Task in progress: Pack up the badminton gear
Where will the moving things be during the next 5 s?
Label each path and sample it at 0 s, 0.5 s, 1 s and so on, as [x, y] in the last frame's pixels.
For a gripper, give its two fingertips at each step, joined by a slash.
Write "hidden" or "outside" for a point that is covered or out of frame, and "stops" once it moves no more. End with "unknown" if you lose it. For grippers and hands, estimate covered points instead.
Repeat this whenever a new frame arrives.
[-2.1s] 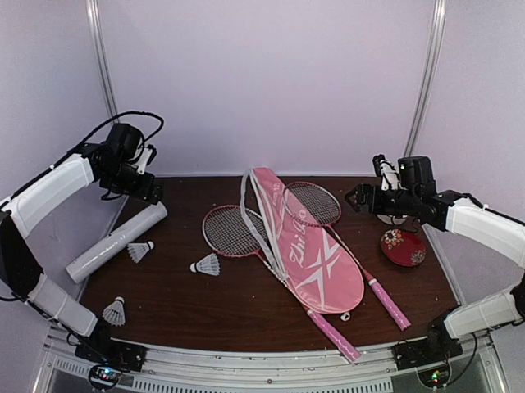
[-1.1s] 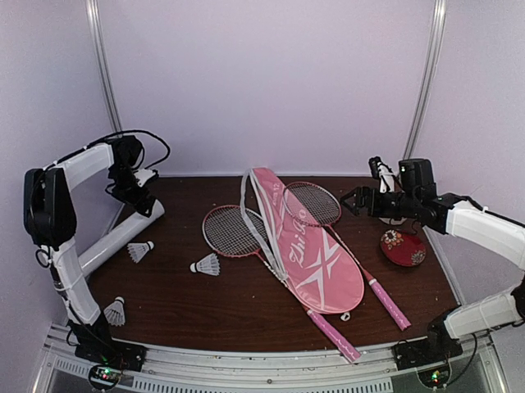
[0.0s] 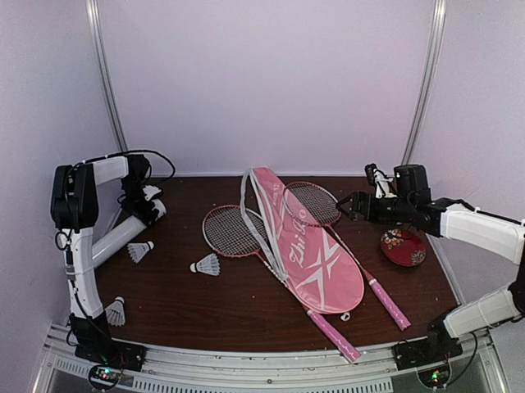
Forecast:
white shuttlecock tube: [119, 238] [118, 231] [130, 198] [177, 169] [218, 187] [237, 215] [251, 232] [258, 238] [263, 240] [271, 229] [302, 202]
clear round tube lid: hidden hidden hidden [154, 211] [231, 171] [227, 145] [227, 133] [234, 133] [243, 134] [256, 123] [294, 103]
robot's left gripper: [137, 218]/[152, 228] [141, 214]/[153, 222] [141, 149]/[156, 157] [205, 153]/[214, 177] [232, 173]/[235, 209] [265, 252]/[253, 269] [284, 288]/[268, 294] [292, 296]/[276, 299] [293, 298]/[277, 300] [296, 293]/[274, 298] [271, 275]/[255, 305]
robot's right gripper: [336, 206]/[358, 210] [334, 205]/[355, 209] [334, 196]/[354, 199] [348, 185]/[366, 185] [349, 189]/[367, 187] [312, 196]/[324, 204] [268, 211]/[275, 218] [247, 213]/[249, 225] [247, 233]/[248, 242] [250, 227]/[249, 235] [290, 184]/[294, 186]

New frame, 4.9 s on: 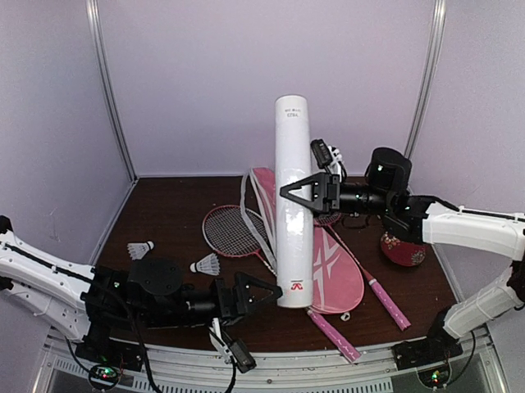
white shuttlecock tube: [294, 202] [324, 203] [335, 228] [321, 240] [322, 238] [317, 239] [313, 240] [310, 241] [310, 247] [309, 249] [319, 252]
clear round tube lid: [291, 99] [303, 114] [286, 167] [261, 197] [258, 197] [255, 200] [251, 203] [250, 204] [249, 207] [249, 211] [258, 217]
robot's left gripper: [280, 289]/[260, 305] [204, 170]/[222, 212] [219, 171]/[225, 193] [256, 188]/[259, 211] [258, 186]/[266, 209] [252, 197]/[262, 222] [263, 201]/[271, 226] [270, 192]/[276, 214] [269, 201]/[274, 216] stops
robot's right gripper: [281, 192]/[281, 198] [322, 197]/[333, 187] [330, 246]/[342, 226] [317, 261]/[327, 237] [319, 260]/[329, 236] [318, 261]/[328, 237] [313, 263]/[323, 237] [309, 266]/[318, 239] [303, 270]/[318, 235] [283, 265]/[302, 230] [283, 263]/[297, 236]

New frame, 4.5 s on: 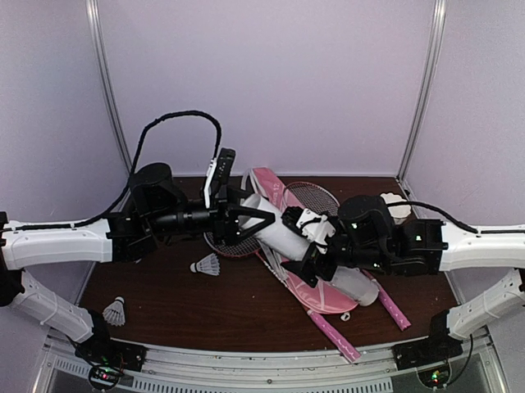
white shuttlecock tube: [308, 249] [318, 252] [328, 255] [337, 258] [337, 260] [337, 262] [337, 264] [339, 264] [352, 261] [356, 255] [356, 256]
clear round tube lid: [249, 210] [257, 217] [266, 223] [274, 229] [272, 232] [270, 235] [268, 239] [266, 248] [251, 251] [246, 278] [243, 286]
robot's left gripper: [268, 203]/[274, 217] [268, 204]/[274, 218] [234, 178]/[238, 211] [256, 232]/[254, 254] [270, 247]/[269, 258] [270, 253]/[270, 253] [258, 248]/[258, 248] [253, 253]/[253, 253] [242, 252]/[242, 253] [245, 286]/[245, 286] [228, 261]/[238, 282]
robot's right gripper: [283, 265]/[302, 230] [283, 263]/[297, 236] [306, 260]/[318, 234] [316, 273]/[325, 246] [316, 278]/[323, 250] [316, 279]/[323, 251] [316, 280]/[323, 253] [318, 278]/[327, 252] [327, 266]/[340, 245] [333, 256]/[348, 236] [333, 259]/[347, 239]

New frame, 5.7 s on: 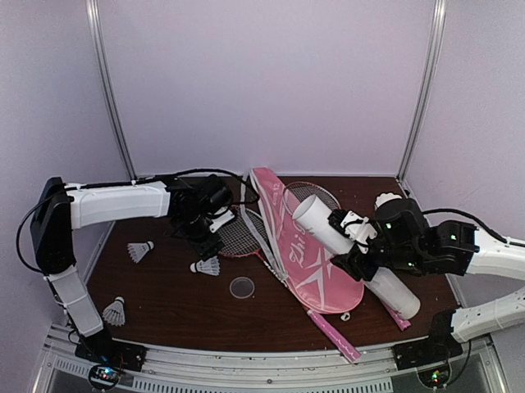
white shuttlecock tube: [356, 256] [355, 257] [355, 258] [349, 254] [339, 249] [328, 245] [326, 243] [327, 246] [330, 250] [331, 252] [336, 253]
white shuttlecock: [207, 265] [202, 266] [197, 267] [202, 231] [219, 182] [256, 194] [276, 208] [280, 214] hidden hidden hidden
robot's left gripper: [198, 237]/[214, 255] [203, 248]/[212, 260] [201, 256]/[201, 257] [192, 210]/[192, 210] [211, 159]/[211, 159] [255, 177]/[255, 177] [266, 188]/[270, 201] [252, 193]/[261, 214] [269, 207]/[278, 231] [253, 198]/[266, 218] [154, 234]/[172, 226]
robot's right gripper: [332, 260]/[346, 240] [332, 261]/[346, 241] [332, 262]/[345, 241] [330, 262]/[343, 240] [319, 262]/[330, 236] [307, 259]/[318, 232] [306, 255]/[318, 228] [306, 260]/[317, 232] [308, 266]/[318, 238] [313, 265]/[323, 239] [317, 263]/[330, 238]

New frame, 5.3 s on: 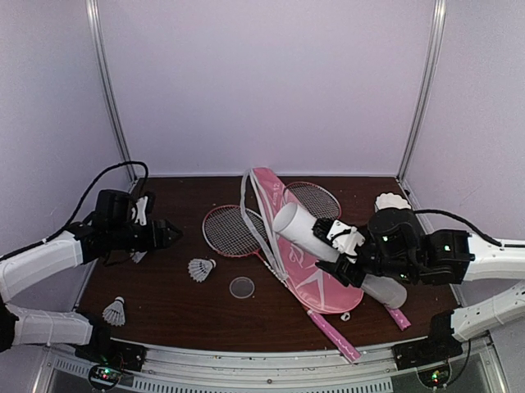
white shuttlecock tube: [339, 255] [338, 257] [338, 259] [338, 259] [339, 260] [337, 259] [333, 259] [329, 252] [327, 252] [329, 260] [329, 259]
white shuttlecock: [201, 269] [199, 254] [198, 240] [198, 239] [199, 244] [210, 208] [242, 186] [277, 204] [280, 207] hidden hidden
robot's left gripper: [164, 238]/[182, 234] [166, 245]/[184, 246] [177, 231]/[194, 228] [184, 227]/[195, 225] [198, 238]/[200, 238] [209, 207]/[209, 207] [235, 182]/[235, 183] [274, 207]/[275, 220] [265, 212]/[263, 242] [281, 237]/[277, 266] [295, 233]/[288, 268]
robot's right gripper: [318, 264]/[330, 240] [316, 266]/[329, 242] [316, 267]/[328, 244] [316, 269]/[328, 245] [316, 268]/[328, 245] [315, 267]/[327, 244] [310, 268]/[322, 244] [306, 262]/[319, 238] [307, 263]/[318, 238] [309, 271]/[319, 246] [308, 269]/[318, 244]

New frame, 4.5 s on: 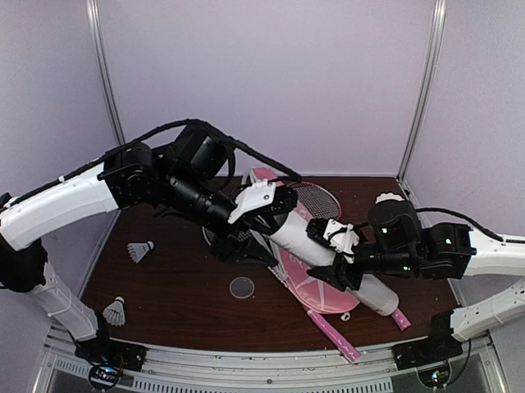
white shuttlecock: hidden hidden hidden [283, 214] [283, 215] [283, 215] [285, 219] [282, 227] hidden hidden hidden
white shuttlecock: [139, 251] [139, 251] [139, 251] [139, 251] [140, 250] [140, 247] [157, 197] [202, 191] [253, 216] hidden hidden
robot's left gripper: [281, 237]/[276, 265] [296, 235]/[289, 269] [218, 181]/[224, 211] [142, 239]/[161, 229] [126, 254]/[141, 240] [140, 242]/[145, 238] [154, 202]/[154, 202] [207, 189]/[207, 189] [262, 228]/[263, 228] [270, 225]/[266, 255] [282, 249]/[277, 278]

